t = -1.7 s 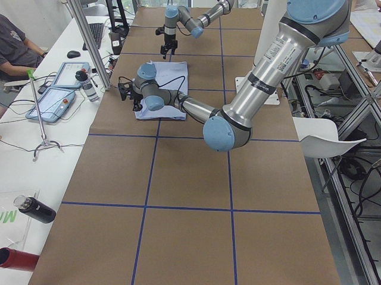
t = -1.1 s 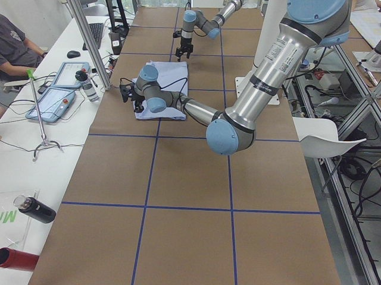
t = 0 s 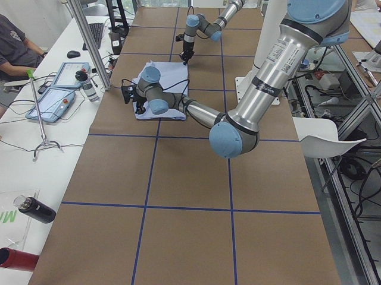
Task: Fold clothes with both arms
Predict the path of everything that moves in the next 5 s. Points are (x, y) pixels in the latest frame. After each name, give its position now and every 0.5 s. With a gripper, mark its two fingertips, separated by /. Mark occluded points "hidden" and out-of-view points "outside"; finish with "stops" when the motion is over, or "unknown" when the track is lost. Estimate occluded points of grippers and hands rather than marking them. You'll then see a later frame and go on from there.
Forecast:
light blue shirt: (164, 90) (175, 87) (187, 84) (199, 81) (201, 80) (201, 80) (201, 80) (201, 80) (201, 80) (193, 84) (182, 90)
robot's left gripper: (137, 113)/(134, 102) (137, 112)/(135, 102) (140, 109)/(137, 98) (149, 100)/(146, 89) (173, 98)/(169, 87) (188, 105)/(183, 95) (190, 112)/(185, 102) (189, 112)/(185, 105) (186, 109)/(186, 109) (167, 108)/(167, 108) (136, 105)/(136, 104)
robot's right gripper: (185, 65)/(186, 65) (191, 60)/(191, 60) (217, 58)/(217, 58) (239, 63)/(240, 61) (218, 54)/(226, 50) (199, 48)/(207, 46) (197, 50)/(204, 47) stops

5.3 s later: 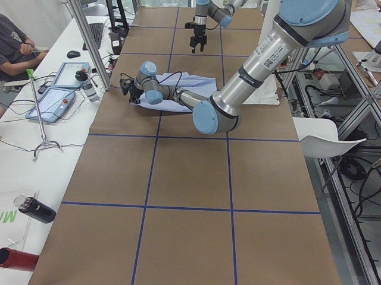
robot's left gripper: (131, 100)/(131, 100) (139, 100)/(137, 90) (141, 105)/(140, 93) (142, 107)/(141, 95) (142, 107)/(141, 95) (142, 106)/(141, 94) stops
robot's right gripper: (194, 54)/(202, 53) (194, 65)/(201, 62) (204, 75)/(205, 68) (204, 83)/(203, 75) (204, 82)/(202, 72) (205, 71)/(202, 62) (202, 70)/(198, 61) (195, 79)/(192, 70) (191, 81)/(188, 71) (183, 68)/(179, 59) (181, 65)/(177, 56)

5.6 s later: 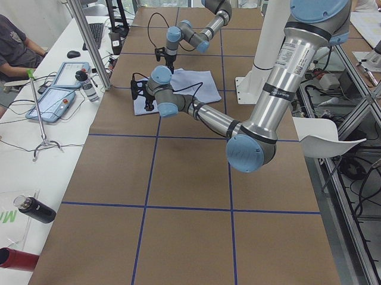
robot's right gripper: (171, 74)/(168, 65) (166, 77)/(164, 68) (160, 69)/(157, 60) (162, 65)/(162, 57) (179, 65)/(183, 60) (195, 72)/(201, 67) (201, 72)/(209, 69) (202, 73)/(209, 69) (204, 74)/(211, 70) (205, 74)/(211, 71) (208, 72)/(208, 72)

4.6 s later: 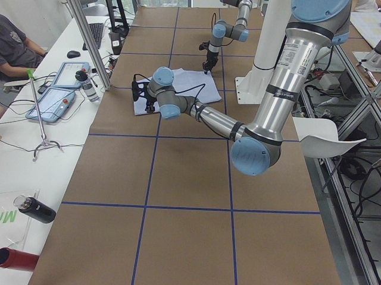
robot's left gripper: (147, 110)/(146, 98) (147, 110)/(146, 98) (148, 108)/(146, 96) (175, 101)/(170, 89) (204, 104)/(199, 95) (218, 108)/(213, 99) (223, 109)/(219, 101) (222, 107)/(221, 104) (222, 103)/(222, 103) (224, 91)/(224, 91) (201, 86)/(201, 86)
robot's right gripper: (205, 74)/(210, 72) (208, 72)/(208, 72) (211, 72)/(211, 72) (218, 75)/(218, 75) (219, 76)/(220, 75) (219, 75)/(220, 75) (219, 74)/(220, 74) (219, 74)/(220, 74) (220, 74)/(220, 74) (221, 64)/(221, 64) (204, 59)/(204, 59)

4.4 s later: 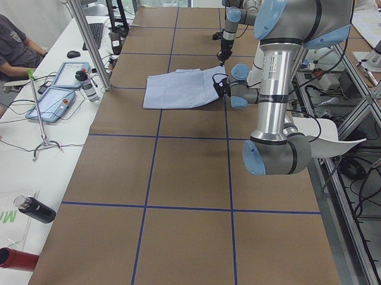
light blue shirt: (184, 89) (178, 89) (173, 89) (167, 88) (165, 89) (163, 89) (161, 89) stops
robot's left gripper: (225, 92)/(225, 92) (206, 87)/(206, 86) (177, 84)/(177, 84) (160, 86)/(160, 86) (150, 86)/(150, 86) (143, 91)/(143, 91) (139, 94)/(139, 94) (137, 99)/(135, 93) (135, 97)/(132, 89) (139, 99)/(137, 90) (140, 122)/(143, 111)
robot's right gripper: (222, 66)/(222, 66) (207, 59)/(208, 59) (188, 56)/(188, 56) (171, 59)/(171, 59) (161, 59)/(162, 58) (155, 64)/(155, 64) (152, 67)/(153, 67) (149, 70)/(153, 68) (144, 69)/(153, 64) (149, 60)/(157, 56) (161, 40)/(166, 36)

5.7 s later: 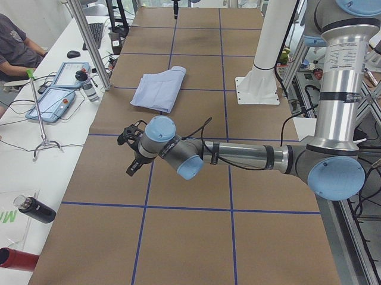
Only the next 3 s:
robot's left gripper: (133, 169)/(143, 158) (130, 187)/(145, 169) (138, 193)/(151, 175) (140, 192)/(153, 174) (138, 190)/(151, 172) (139, 186)/(152, 169) (138, 183)/(152, 166)
robot's right gripper: (176, 20)/(176, 16) (180, 13)/(179, 8) stops

